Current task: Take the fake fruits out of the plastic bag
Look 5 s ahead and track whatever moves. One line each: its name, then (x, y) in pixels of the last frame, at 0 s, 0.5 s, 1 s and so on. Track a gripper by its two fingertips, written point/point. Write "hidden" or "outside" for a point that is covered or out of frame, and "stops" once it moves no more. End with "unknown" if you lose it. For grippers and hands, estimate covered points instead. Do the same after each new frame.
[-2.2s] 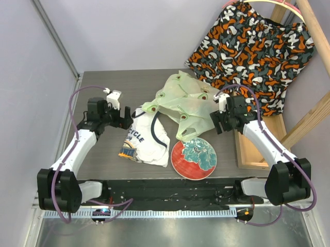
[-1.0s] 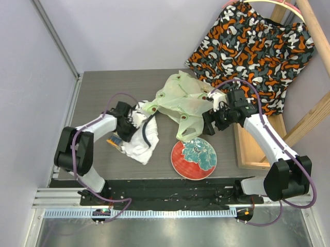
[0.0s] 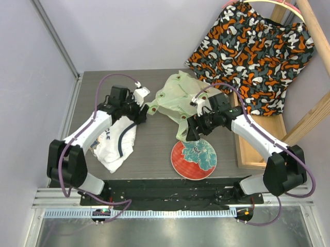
light green plastic bag: (186, 103) (187, 103) (188, 102) (188, 102) (188, 101) (188, 101) (189, 101) (188, 99) (183, 96) (152, 84) (145, 97)
yellow fake fruit: hidden hidden hidden hidden hidden hidden hidden hidden hidden (150, 90) (136, 98)
robot's left gripper: (138, 111)/(146, 118) (148, 102)/(155, 107) (154, 110)/(157, 112) (152, 99)/(152, 99) (154, 103)/(154, 103) (154, 106)/(155, 106) (155, 106)/(155, 106) (154, 103)/(154, 103) (145, 86)/(145, 86) (119, 65)/(119, 65) (121, 91)/(122, 91)
robot's right gripper: (187, 139)/(197, 133) (178, 143)/(189, 137) (176, 137)/(185, 133) (176, 125)/(177, 124) (173, 140)/(183, 136) (162, 137)/(172, 133) (166, 134)/(176, 126) (169, 133)/(178, 126) (173, 111)/(173, 111) (183, 36)/(183, 36) (154, 113)/(161, 105)

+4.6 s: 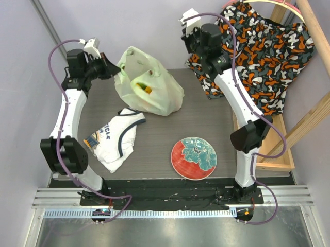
light green plastic bag: (148, 83) (144, 99) (143, 105) (144, 105) (145, 102) (145, 100) (145, 100) (145, 100) (145, 100) (144, 97) (153, 70)
fake pineapple: hidden hidden hidden hidden hidden hidden hidden hidden hidden (154, 103) (159, 82)
yellow fake fruit: (145, 90) (135, 99) (131, 102) (130, 102) (130, 102) hidden (128, 99) (128, 99) (129, 98) (131, 97) (141, 87)
green-orange fake mango: (142, 85) hidden hidden hidden hidden hidden hidden hidden hidden (136, 90) hidden
robot's left gripper: (120, 69)/(120, 69) (121, 93)/(121, 93) (120, 93)/(120, 93) (120, 96)/(120, 96) (118, 95)/(119, 95) (118, 95)/(119, 95) (118, 96)/(118, 96) (116, 97)/(117, 97) (117, 99)/(117, 99) (115, 99)/(115, 99) (115, 51)/(115, 51)
robot's right gripper: (184, 38)/(184, 38) (145, 126)/(151, 116) (143, 130)/(148, 122) (138, 140)/(145, 133) (131, 139)/(141, 127) (134, 138)/(139, 129) (140, 136)/(146, 127) (127, 132)/(136, 124) (130, 125)/(133, 123) (137, 115)/(137, 115) (184, 24)/(184, 24)

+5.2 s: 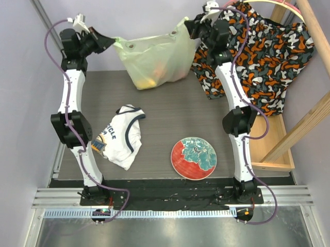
light green plastic bag: (157, 58) (153, 79) (161, 98) (158, 98) (154, 97) (158, 102) (156, 107) (154, 106) (152, 105) (147, 104) (146, 101)
fake pineapple: (161, 72) hidden (163, 107) (162, 106) (159, 104) (159, 108) (158, 113) (157, 111) (159, 111) (157, 108) (155, 105)
yellow fake fruit: (146, 83) (128, 98) hidden hidden (146, 105) hidden hidden (143, 110) (143, 110) (140, 109) (141, 108)
robot's left gripper: (114, 39)/(114, 39) (131, 78)/(131, 78) (139, 110)/(139, 110) (138, 108)/(138, 108) (132, 107)/(132, 107) (131, 117)/(131, 117) (125, 120)/(126, 120) (126, 113)/(126, 113) (126, 115)/(126, 115) stops
robot's right gripper: (185, 22)/(185, 22) (203, 71)/(203, 71) (192, 101)/(199, 94) (168, 112)/(169, 111) (164, 107)/(165, 107) (166, 130)/(167, 130) (158, 119)/(158, 118) (157, 112)/(157, 112) (156, 106)/(160, 93) (154, 112)/(154, 97) (152, 102)/(152, 98)

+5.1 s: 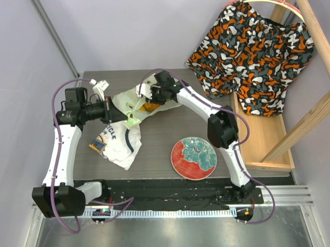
light green plastic bag: (146, 101) (149, 100) (149, 100) (148, 103) (149, 106) (151, 102) stops
fake pineapple: (155, 105) (155, 102) (155, 105) (156, 109) (156, 113) (159, 108) (157, 108) (158, 108) (157, 107) (155, 105) (154, 108)
yellow fake fruit: (141, 108) (140, 108) (142, 108) hidden hidden (138, 108) (139, 108) (137, 108) (137, 108) (134, 107) (133, 107)
robot's left gripper: (127, 117)/(127, 117) (128, 112)/(128, 112) (128, 113)/(128, 113) (126, 118)/(126, 118) (126, 115)/(126, 115) (125, 103)/(125, 103) (126, 100)/(126, 100) (126, 102)/(126, 102) (126, 105)/(127, 105) stops
robot's right gripper: (153, 103)/(153, 100) (157, 104)/(157, 101) (162, 105)/(163, 103) (169, 117)/(170, 114) (163, 110)/(164, 106) (166, 92)/(169, 87) (164, 112)/(165, 106) (167, 111)/(167, 108) (170, 109)/(168, 97) (164, 105)/(164, 103) (164, 105)/(164, 105)

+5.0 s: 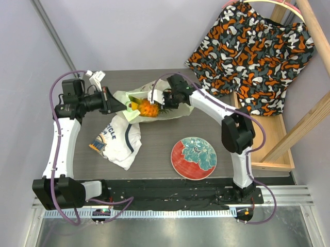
light green plastic bag: (153, 101) (153, 101) (151, 101) (150, 100) (150, 100) (150, 100) (150, 100) (150, 100) (150, 101) (149, 105) (147, 111)
fake pineapple: (155, 109) (148, 103) (168, 120) (185, 133) (195, 136) (192, 137) (192, 143) stops
robot's left gripper: (126, 106)/(126, 106) (126, 104)/(126, 104) (127, 101)/(127, 101) (126, 92)/(127, 92) (126, 93)/(126, 93) (126, 95)/(126, 95) (126, 95)/(126, 95) (125, 95)/(125, 95) (125, 98)/(125, 98) (126, 104)/(126, 104) (118, 112)/(118, 112)
robot's right gripper: (165, 106)/(165, 106) (161, 101)/(161, 101) (180, 106)/(180, 106) (205, 135)/(205, 135) (205, 128)/(205, 128) (200, 128)/(200, 128) (205, 138)/(205, 138) (203, 142)/(204, 135) (187, 117)/(188, 110) (167, 111)/(167, 109) (153, 136)/(153, 133)

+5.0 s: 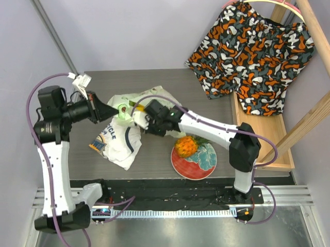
yellow fake fruit: (139, 109) (137, 120) (142, 120) (145, 121) stops
green-orange fake mango: (136, 104) hidden (144, 109) (145, 109) (145, 108) (145, 107) (144, 107) (143, 110) hidden hidden hidden
robot's left gripper: (118, 110)/(118, 110) (120, 122)/(120, 122) (120, 115)/(120, 115) (120, 116)/(120, 116) (120, 116)/(120, 116) (121, 117)/(121, 117) (122, 116)/(122, 116) (123, 120)/(123, 120) (124, 129)/(124, 129) stops
robot's right gripper: (156, 133)/(157, 130) (157, 118)/(158, 116) (160, 121)/(161, 118) (160, 111)/(160, 110) (167, 112)/(171, 102) (165, 107)/(169, 99) (167, 106)/(167, 105) (166, 136)/(167, 133) (165, 114)/(170, 103) (165, 114)/(173, 100) (166, 130)/(171, 114)

